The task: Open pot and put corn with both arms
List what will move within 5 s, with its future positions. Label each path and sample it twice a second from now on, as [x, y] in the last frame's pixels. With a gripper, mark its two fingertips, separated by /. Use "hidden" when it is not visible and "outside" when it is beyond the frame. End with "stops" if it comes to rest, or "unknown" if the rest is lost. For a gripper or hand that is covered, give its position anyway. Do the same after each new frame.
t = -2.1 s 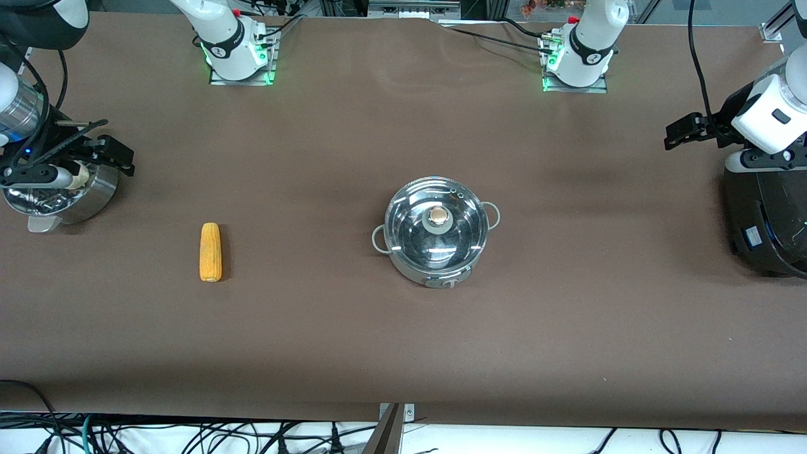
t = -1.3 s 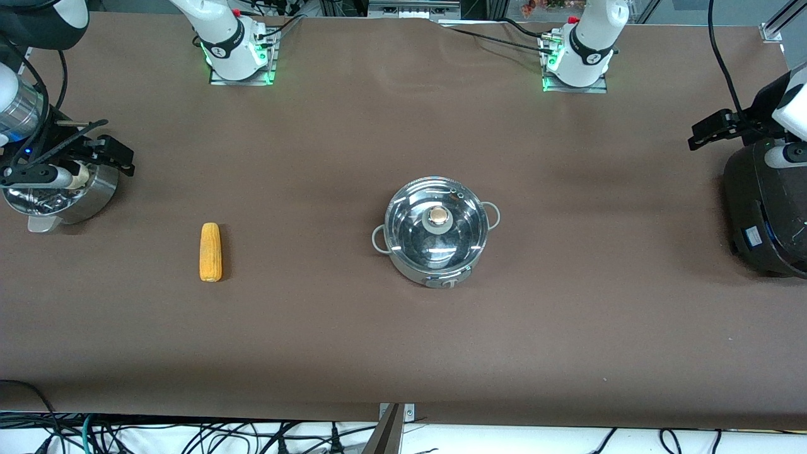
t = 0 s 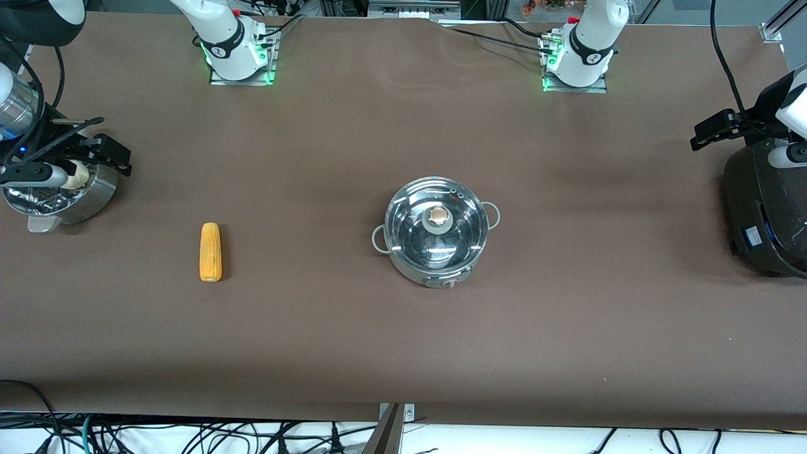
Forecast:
robot's left gripper: [694, 145]/[744, 141] [694, 145]/[745, 141] [694, 145]/[745, 141] [694, 145]/[745, 141] [694, 145]/[745, 141] [694, 145]/[745, 141] [694, 145]/[745, 141] [692, 148]/[743, 143] [675, 157]/[723, 154] [573, 173]/[616, 166] [457, 190]/[495, 177]
robot's right gripper: [77, 172]/[127, 172] [87, 185]/[135, 185] [104, 206]/[150, 206] [119, 227]/[162, 226] [145, 247]/[185, 245] [172, 261]/[208, 258] [181, 262]/[216, 259] [186, 259]/[220, 256] stops

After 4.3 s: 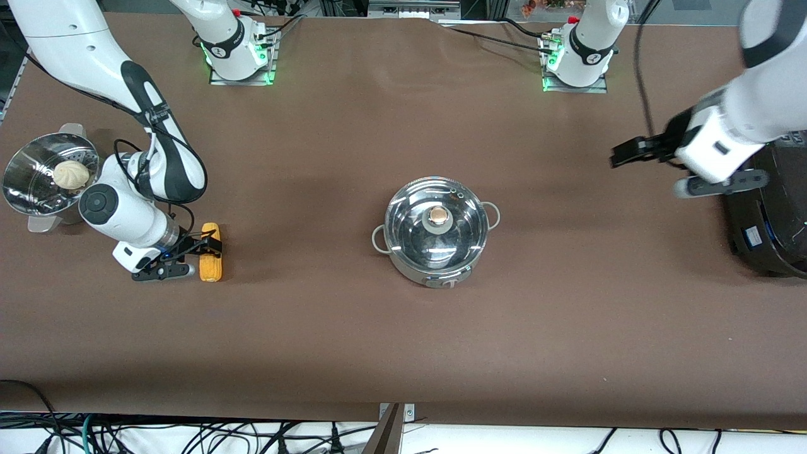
yellow corn cob: [211, 252] [211, 252] [211, 252] [211, 252] [212, 251] [210, 250] [198, 241] [177, 226] [160, 212] [197, 201] [295, 185]
glass pot lid with knob: [436, 224] [436, 224] [436, 224] [436, 224] [436, 224] [436, 224] [436, 224] [436, 224] [450, 227] [516, 236] [586, 242]
robot's left gripper: [616, 162]/[660, 157] [492, 188]/[531, 176] [424, 197]/[460, 183] [411, 207]/[446, 194] [417, 215]/[451, 202] [423, 217]/[449, 207] [424, 220]/[449, 211] [427, 221]/[449, 213] [433, 221]/[452, 214] [516, 233]/[538, 228] [597, 243]/[619, 243]
robot's right gripper: [184, 259]/[217, 254] [187, 257]/[220, 253] [188, 258]/[220, 253] [189, 258]/[221, 253] [195, 258]/[227, 253] [205, 257]/[221, 254] [199, 253]/[213, 251] [166, 229]/[181, 225] [147, 220]/[163, 216] [189, 211]/[204, 209] [293, 188]/[308, 188]

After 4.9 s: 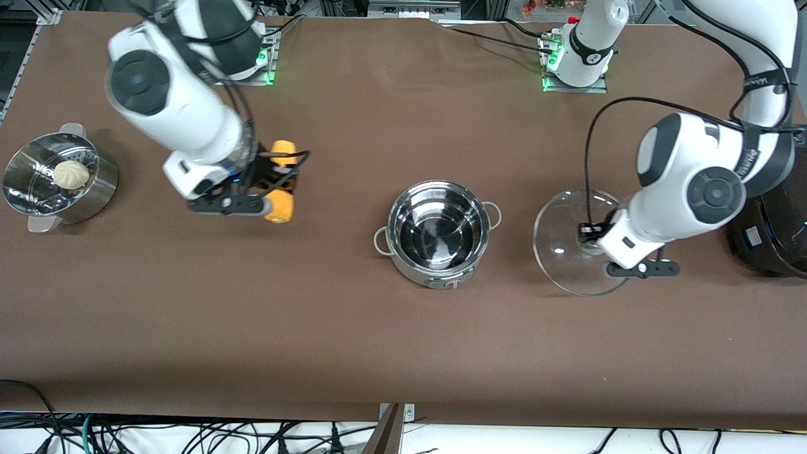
yellow corn cob: [281, 182] [356, 202] [416, 217] [431, 216] [432, 225] [430, 235] [422, 235] stops
robot's left gripper: [585, 238]/[607, 238] [604, 247]/[623, 249] [590, 239]/[608, 241] [587, 235]/[620, 239] [622, 213]/[663, 217] [682, 147]/[732, 150] [699, 141]/[752, 143] [715, 140]/[769, 141] [730, 139]/[786, 139] stops
robot's right gripper: [273, 190]/[289, 190] [367, 198]/[382, 200] [408, 223]/[422, 224] [425, 215]/[438, 215] [426, 225]/[439, 226] [418, 228]/[445, 228] [376, 223]/[415, 220] [235, 225]/[283, 219] [122, 229]/[169, 223] [92, 197]/[142, 195] [55, 153]/[107, 155]

